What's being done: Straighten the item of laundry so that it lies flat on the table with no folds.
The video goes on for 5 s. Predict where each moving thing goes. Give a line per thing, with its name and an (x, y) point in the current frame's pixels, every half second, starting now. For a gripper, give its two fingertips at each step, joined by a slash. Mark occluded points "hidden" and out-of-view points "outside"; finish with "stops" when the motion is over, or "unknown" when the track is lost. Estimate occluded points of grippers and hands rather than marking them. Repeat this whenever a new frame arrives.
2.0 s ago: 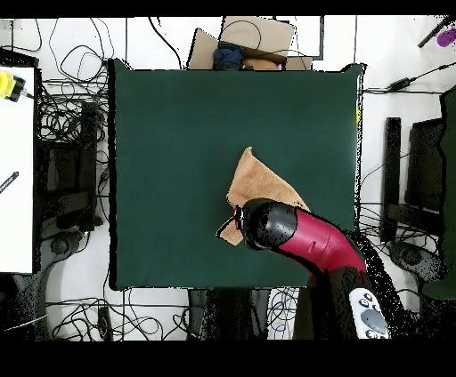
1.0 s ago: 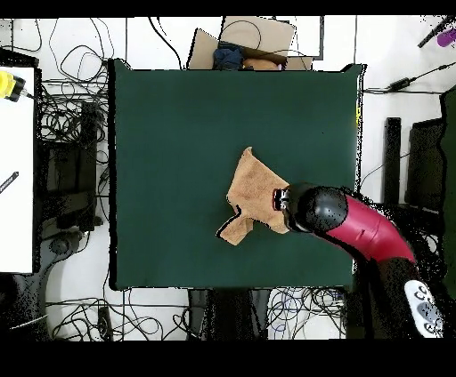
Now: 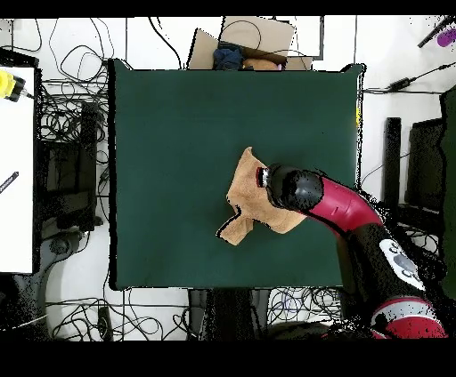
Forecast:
tan towel: (259, 200) (259, 200) (257, 199) (257, 199) (258, 200) (264, 207) (274, 218) (284, 223) (288, 220) (289, 218) (290, 214)
gripper: (264, 173)/(278, 172) (246, 183)/(258, 180) (240, 184)/(252, 180) (240, 185)/(251, 181) (246, 184)/(246, 184) (252, 186)/(252, 186) (266, 205)/(266, 205) (289, 205)/(289, 205) (297, 207)/(297, 207) (299, 206)/(299, 206) (303, 205)/(317, 203)

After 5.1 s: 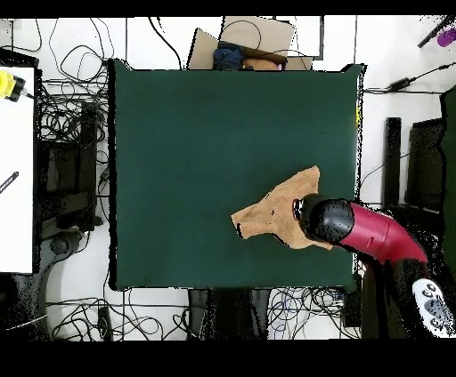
tan towel: (291, 213) (291, 213) (291, 213) (287, 211) (287, 211) (287, 211) (281, 210) (247, 223) (242, 221) stops
gripper: (304, 205)/(319, 204) (293, 216)/(307, 214) (276, 208)/(290, 206) (269, 202)/(282, 200) (272, 202)/(273, 202) (272, 202)/(272, 202) (266, 203)/(266, 203) (235, 213)/(235, 213) (236, 206)/(236, 206) (243, 200)/(243, 200) (270, 190)/(270, 190)

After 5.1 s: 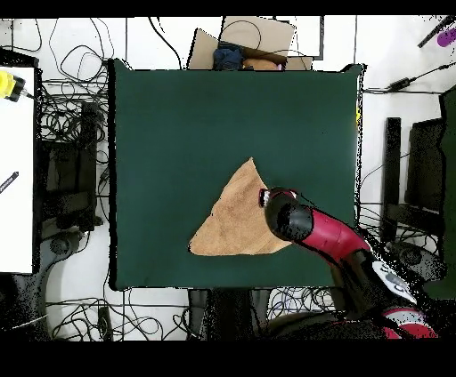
gripper: (274, 190)/(274, 190) (274, 193)/(274, 193) (272, 192)/(274, 192) (272, 192)/(274, 192) (268, 195)/(271, 194) (236, 202)/(249, 198) (238, 198)/(252, 194) (236, 194)/(249, 190) (232, 193)/(245, 189) (236, 191)/(237, 191) (236, 191)/(237, 191)

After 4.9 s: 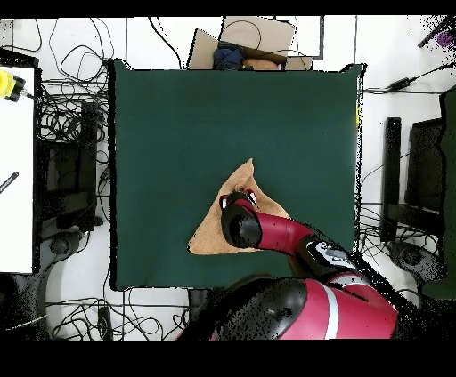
tan towel: (239, 220) (241, 222) (246, 235) (252, 218) (253, 196) (254, 172) (251, 154) (258, 138) (259, 123) (265, 138) (263, 140)
gripper: (236, 191)/(237, 191) (237, 192)/(238, 191) (244, 209)/(245, 209) (258, 195)/(259, 195) (269, 173)/(270, 173) (258, 170)/(259, 170) (253, 148)/(255, 147) (260, 133)/(261, 132) (274, 119)/(276, 119) (277, 151)/(278, 151) (268, 161)/(269, 161)

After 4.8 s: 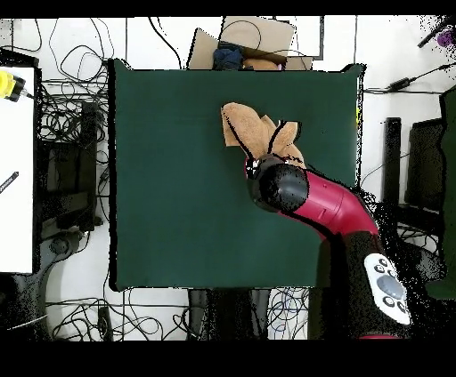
tan towel: (264, 140) (261, 141) (245, 161) (222, 187) (225, 188) (228, 188) (232, 186) (234, 183) (233, 182) (235, 176) (240, 167)
gripper: (268, 161)/(269, 161) (265, 159)/(266, 159) (233, 180)/(234, 180) (216, 207)/(217, 207) (232, 212)/(233, 213) (238, 217)/(239, 217) (250, 212)/(250, 212) (253, 206)/(254, 206) (253, 204)/(254, 204) (264, 175)/(264, 175) (268, 148)/(269, 148)

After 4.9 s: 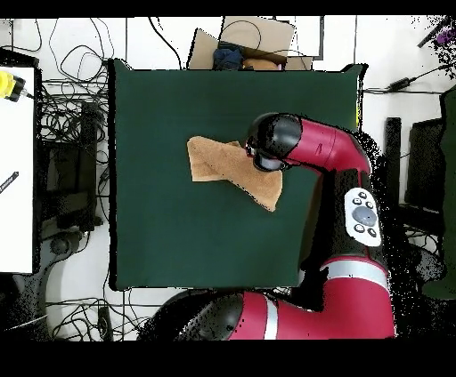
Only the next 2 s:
gripper: (267, 152)/(268, 152) (269, 138)/(270, 138) (270, 139)/(270, 139) (270, 135)/(270, 135) (270, 134)/(271, 134)

